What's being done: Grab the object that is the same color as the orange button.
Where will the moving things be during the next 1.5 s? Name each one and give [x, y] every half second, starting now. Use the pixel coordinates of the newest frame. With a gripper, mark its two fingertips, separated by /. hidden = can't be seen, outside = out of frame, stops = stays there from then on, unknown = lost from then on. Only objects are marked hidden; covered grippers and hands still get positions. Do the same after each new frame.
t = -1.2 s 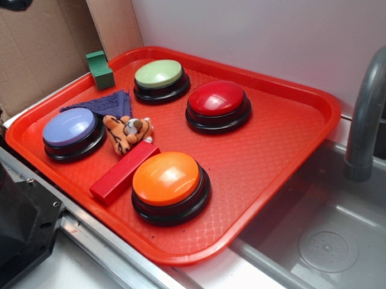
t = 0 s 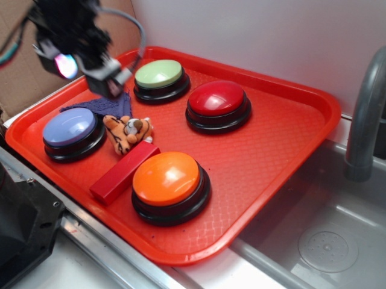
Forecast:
orange plush tiger: [127, 132] [124, 134] [123, 135] [113, 126]
robot's right gripper: [70, 81]/[107, 97] [110, 121]/[147, 135] [121, 131]/[152, 143] [119, 131]/[140, 139]

